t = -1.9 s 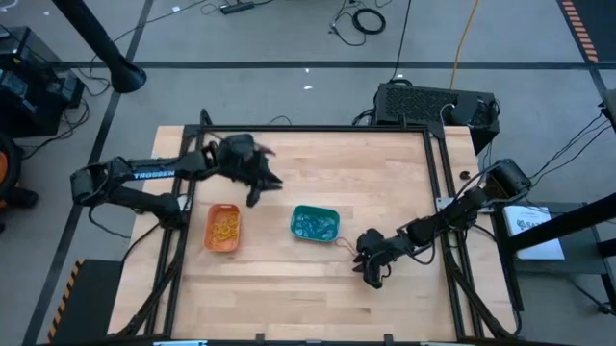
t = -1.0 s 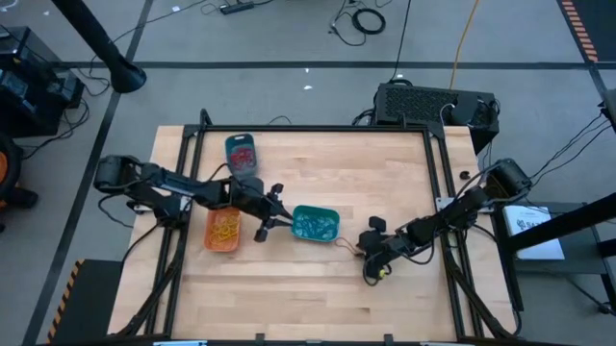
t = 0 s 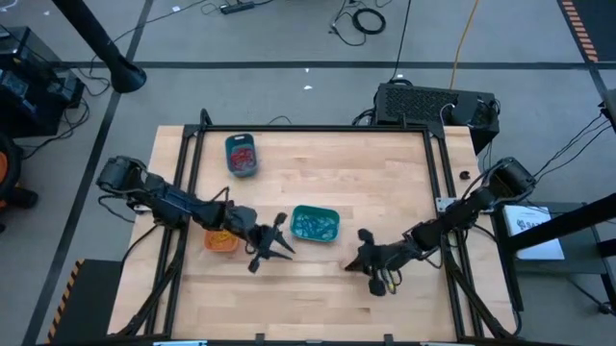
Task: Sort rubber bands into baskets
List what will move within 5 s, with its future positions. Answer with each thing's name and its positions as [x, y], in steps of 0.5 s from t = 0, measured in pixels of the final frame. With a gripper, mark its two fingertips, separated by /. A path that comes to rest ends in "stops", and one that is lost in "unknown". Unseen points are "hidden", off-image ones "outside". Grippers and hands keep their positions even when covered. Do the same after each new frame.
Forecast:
red rubber band: [346, 265] [333, 273] [331, 274] [330, 274] [318, 256] [306, 238] [289, 216] [266, 186] [247, 162] [245, 160] [244, 158]
robot's left gripper: [295, 253]/[292, 258] [314, 273]/[310, 279] [333, 268]/[327, 284] [336, 267]/[330, 283] [334, 274]/[333, 275] [326, 267]/[326, 267] [282, 191]/[282, 191] [243, 152]/[243, 152] [238, 150]/[238, 150] stops
robot's right gripper: [347, 269]/[347, 269] [336, 275]/[336, 275] [335, 277]/[335, 277] [333, 277]/[333, 277] [334, 277]/[334, 277] [332, 271]/[331, 266] stops

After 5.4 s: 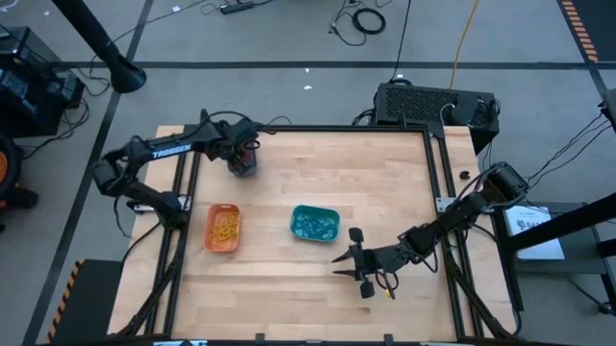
robot's left gripper: [230, 146]/[236, 153] [243, 160]/[249, 168] [264, 199]/[266, 209] [258, 199]/[260, 210] [235, 177]/[238, 186] [237, 179]/[239, 187] [241, 179]/[243, 187] stops
robot's right gripper: [333, 272]/[331, 263] [324, 257]/[324, 248] [330, 235]/[330, 227] [356, 221]/[357, 212] [376, 207]/[376, 206] [380, 214]/[380, 214] stops

